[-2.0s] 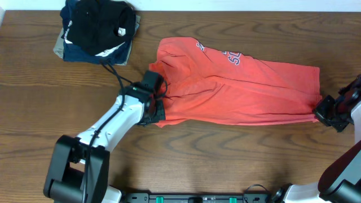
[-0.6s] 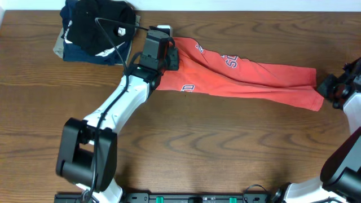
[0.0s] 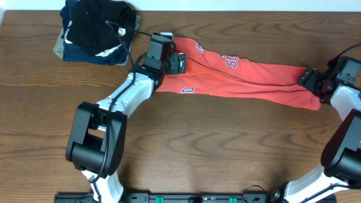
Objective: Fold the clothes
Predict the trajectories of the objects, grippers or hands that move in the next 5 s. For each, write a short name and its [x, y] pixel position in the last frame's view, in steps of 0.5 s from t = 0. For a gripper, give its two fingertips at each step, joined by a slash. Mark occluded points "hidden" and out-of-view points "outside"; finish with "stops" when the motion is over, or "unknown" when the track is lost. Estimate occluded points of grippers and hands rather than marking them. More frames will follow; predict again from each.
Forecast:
red printed T-shirt: [227, 74] [227, 74] [227, 74] [236, 77] [246, 81] [237, 81] [233, 80] stops
left gripper: [182, 62]/[171, 58] [167, 65]/[158, 59] [157, 71]/[148, 65] [153, 73]/[145, 67] [151, 74]/[143, 68] [151, 74]/[143, 68] [151, 74]/[143, 68] [152, 75]/[144, 69] [154, 75]/[146, 69] stops
right gripper: [298, 82]/[301, 85] [300, 87]/[303, 91] [296, 93]/[300, 98] [313, 97]/[315, 102] [318, 92]/[320, 97] [280, 74]/[281, 78] [245, 72]/[245, 77] [246, 70]/[247, 79] [258, 71]/[258, 79] [257, 66]/[257, 72] [247, 59]/[247, 64]

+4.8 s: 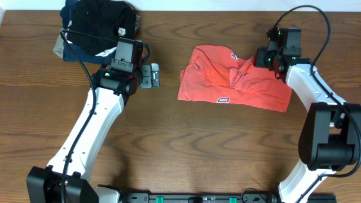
red printed T-shirt: [233, 80] [233, 80] [233, 80] [233, 80] [233, 80] [233, 82] [233, 82] [233, 82] [233, 82] [221, 82] [205, 82]
left gripper: [155, 75]/[147, 69] [155, 75]/[147, 69] [155, 75]/[147, 69] [155, 75]/[147, 69] [155, 75]/[147, 69] [157, 74]/[149, 68] [178, 63]/[174, 50] [196, 62]/[196, 45] [202, 70]/[204, 58] [187, 72]/[189, 64] [171, 71]/[173, 66]
right gripper: [255, 58]/[255, 63] [236, 60]/[236, 67] [236, 74]/[236, 81] [236, 76]/[236, 83] [239, 77]/[240, 85] [222, 83]/[225, 92] [244, 67]/[244, 78] [257, 58]/[256, 69] [256, 58]/[255, 70] [257, 60]/[256, 71] [252, 67]/[251, 76]

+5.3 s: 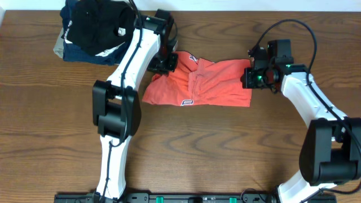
red printed T-shirt: [199, 81] [211, 82] [223, 82] [238, 87] [240, 91] [204, 89] [193, 89] [189, 89] [195, 89] [199, 88] [204, 87]
left gripper: [168, 69]/[170, 65] [200, 67]/[203, 63] [226, 70]/[229, 66] [239, 78]/[242, 74] [232, 80]/[235, 76] [186, 71]/[190, 67] [180, 69]/[183, 66] [183, 70]/[187, 67] [207, 78]/[210, 75] [223, 82]/[224, 76] [202, 55]/[197, 46]
right gripper: [244, 74]/[244, 83] [241, 80]/[241, 88] [247, 76]/[248, 84] [284, 57]/[284, 70] [306, 49]/[306, 65] [264, 64]/[264, 71] [237, 74]/[238, 79] [214, 82]/[215, 86] [218, 83]/[219, 87] [226, 81]/[227, 86] [235, 71]/[236, 76]

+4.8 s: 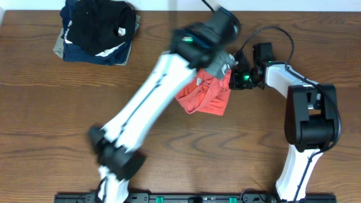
red printed T-shirt: [204, 88] [202, 85] [202, 85] [202, 85] [202, 85] [206, 84] [216, 80] [223, 77] stops
left gripper: [225, 70]/[223, 60] [168, 33]/[159, 25] [155, 33]/[147, 25] [153, 33]/[144, 25] [148, 31]/[140, 23] [141, 29]/[133, 21] stops
right gripper: [231, 80]/[231, 85] [240, 56]/[244, 64] [213, 80]/[216, 88] [216, 93]/[220, 102] [211, 87]/[215, 96] [206, 69]/[210, 78] [220, 68]/[223, 76] [228, 69]/[231, 76] [216, 75]/[220, 82] [204, 82]/[209, 88] [203, 86]/[207, 92]

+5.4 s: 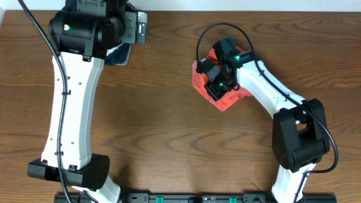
red printed T-shirt: [223, 77] [229, 86] [233, 94] [233, 96] [233, 96] [233, 96] [238, 94] [240, 93] [237, 93] [225, 88] [218, 85]
left gripper: [141, 30]/[133, 23] [141, 30]/[133, 22] [141, 29]/[133, 22] [141, 29]/[133, 21] [141, 30]/[133, 22] [141, 31]/[133, 23] [141, 32]/[133, 24] [141, 32]/[133, 24] [144, 38]/[136, 30] [152, 51]/[146, 39] [175, 71]/[173, 53]
right gripper: [207, 89]/[212, 95] [238, 101]/[241, 107] [247, 99]/[249, 106] [226, 80]/[228, 88] [216, 77]/[219, 82] [235, 67]/[238, 72] [263, 67]/[263, 74] [266, 78]/[265, 85] [248, 95]/[248, 102] [237, 80]/[238, 88] [245, 66]/[246, 74]

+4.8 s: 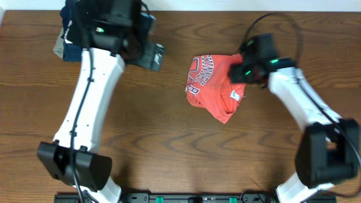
red printed T-shirt: [218, 85] [218, 85] [213, 81] [204, 76] [195, 71] [196, 72] [194, 70] [187, 64] [161, 36] [125, 18] [95, 18]
left gripper: [157, 59]/[151, 45] [200, 89]/[206, 66] [196, 86]/[203, 66] [204, 89]/[214, 71] [218, 97]/[230, 78] [215, 101]/[228, 83] [213, 92]/[225, 78] [205, 75]/[213, 66] [173, 38]/[179, 33] [132, 17]/[138, 13] [98, 15]/[105, 13]
right gripper: [231, 72]/[232, 79] [267, 56]/[266, 67] [267, 58]/[266, 68] [267, 58]/[266, 68] [267, 59]/[266, 69] [267, 60]/[267, 70] stops

